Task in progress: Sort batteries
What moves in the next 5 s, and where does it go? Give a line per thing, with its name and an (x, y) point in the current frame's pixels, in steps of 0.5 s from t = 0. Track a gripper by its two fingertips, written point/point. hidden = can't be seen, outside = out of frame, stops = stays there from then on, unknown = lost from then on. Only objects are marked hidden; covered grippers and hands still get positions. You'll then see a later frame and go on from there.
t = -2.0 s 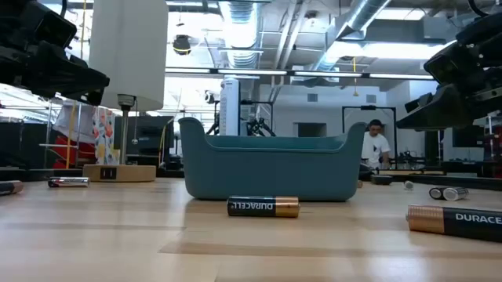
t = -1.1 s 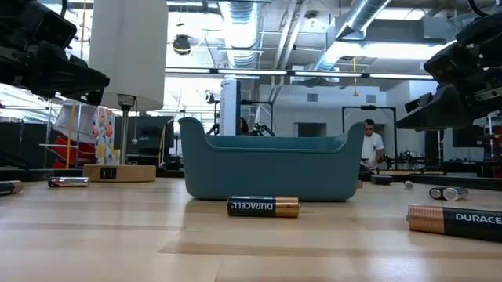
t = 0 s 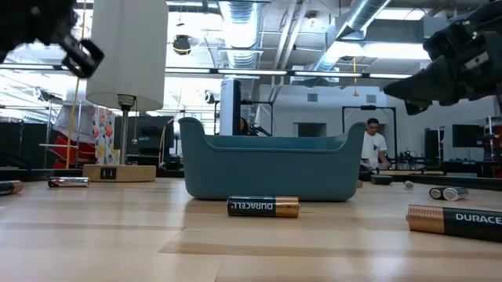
black and copper battery: (5, 188) (5, 188) (5, 188) (5, 188) (5, 188) (5, 188) (5, 188) (11, 187) (38, 180) (65, 173) (103, 156)
robot's left gripper: outside (52, 70)/(52, 70) outside outside (10, 118)/(20, 106) outside/(7, 158) outside outside outside (28, 190)/(31, 190) (93, 159)/(94, 158)
robot's right gripper: (386, 90)/(384, 92) (382, 72)/(380, 75) (381, 62)/(379, 64) (381, 62)/(379, 64) (381, 62)/(379, 65) (382, 73)/(380, 75) stops

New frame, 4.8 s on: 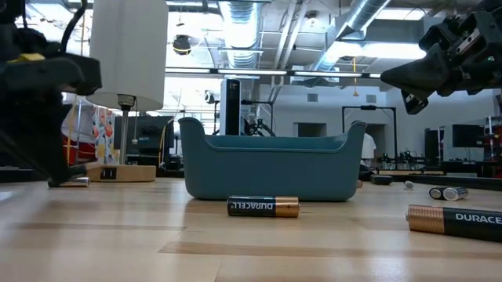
black and copper battery: (81, 169) (137, 137) (194, 105) (250, 74) (245, 94) (240, 119) hidden hidden hidden hidden hidden
robot's left gripper: (62, 180)/(65, 180) (158, 90)/(159, 87) (229, 67)/(232, 64) (245, 81)/(248, 79) (242, 103)/(245, 102) (234, 120)/(237, 119) (235, 133)/(240, 132) (237, 127)/(246, 126) (254, 75)/(262, 73) (215, 65)/(219, 62) (195, 82)/(198, 79)
robot's right gripper: (382, 76)/(380, 78) (382, 76)/(380, 79) (382, 76)/(380, 79) (382, 75)/(380, 77) (382, 75)/(380, 78) (382, 76)/(380, 78) (382, 76)/(380, 78) (382, 76)/(380, 79) (385, 76)/(383, 79) (380, 90)/(376, 103) (388, 144)/(402, 151)

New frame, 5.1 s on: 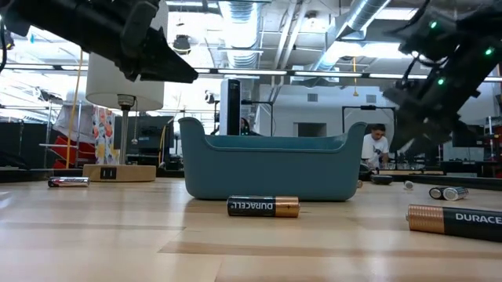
silver battery: (409, 185) (409, 185) (413, 185) (403, 178) (393, 171) (384, 164) (338, 130) (293, 95) hidden hidden hidden
robot's left gripper: (194, 79)/(198, 77) (193, 79)/(197, 77) (193, 79)/(197, 77) (193, 79)/(197, 77) (193, 79)/(197, 77) (193, 79)/(197, 77) (193, 79)/(197, 77) (193, 81)/(197, 78) (193, 81)/(197, 78) (216, 69)/(219, 65) (225, 75)/(227, 70)
robot's right gripper: (390, 153)/(406, 159) (395, 182)/(415, 184) (401, 191)/(418, 192) (408, 192)/(415, 192) (401, 188)/(408, 188) (377, 169)/(382, 169) (328, 120)/(332, 122) (281, 90)/(284, 94) (269, 86)/(274, 97) (310, 31)/(313, 42) (326, 56)/(335, 66)

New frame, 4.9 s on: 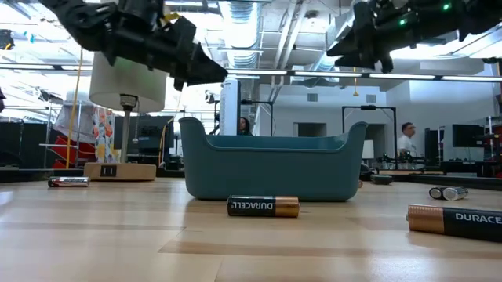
robot's left gripper: (223, 79)/(226, 75) (223, 71)/(226, 67) (236, 88)/(237, 84) (236, 62)/(238, 57) (210, 43)/(211, 40) (198, 43)/(200, 41) (196, 42)/(197, 39) (195, 44)/(196, 41) (196, 42)/(197, 39) (197, 40)/(197, 36) (197, 37)/(197, 33)
robot's right gripper: (325, 53)/(333, 63) (334, 80)/(346, 86) (331, 78)/(342, 85) (303, 75)/(309, 85) (275, 113)/(276, 119) (258, 149)/(258, 151) (256, 160)/(256, 161) (254, 147)/(263, 151) (254, 149)/(275, 156) (234, 137)/(257, 148) (235, 138)/(262, 151)

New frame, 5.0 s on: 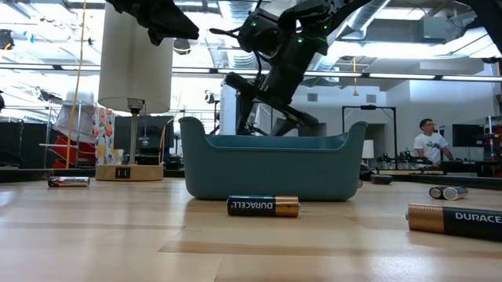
robot's right gripper: (235, 138)/(262, 151) (243, 144)/(283, 158) (242, 157)/(283, 170) (242, 161)/(283, 172) (239, 177)/(281, 188) (222, 163)/(264, 177) (224, 162)/(268, 175) (222, 159)/(264, 174) (221, 173)/(261, 187) (220, 174)/(261, 187) (227, 178)/(268, 189)

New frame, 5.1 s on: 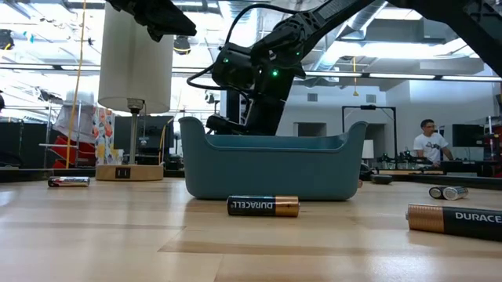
robot's right gripper: (227, 178)/(268, 189) (225, 182)/(266, 191) (231, 185)/(272, 192) (236, 187)/(278, 193) (239, 187)/(281, 192) (237, 186)/(275, 192) (236, 186)/(271, 193) (234, 186)/(269, 194) (241, 188)/(272, 194) (242, 188)/(267, 193) (232, 185)/(262, 193)

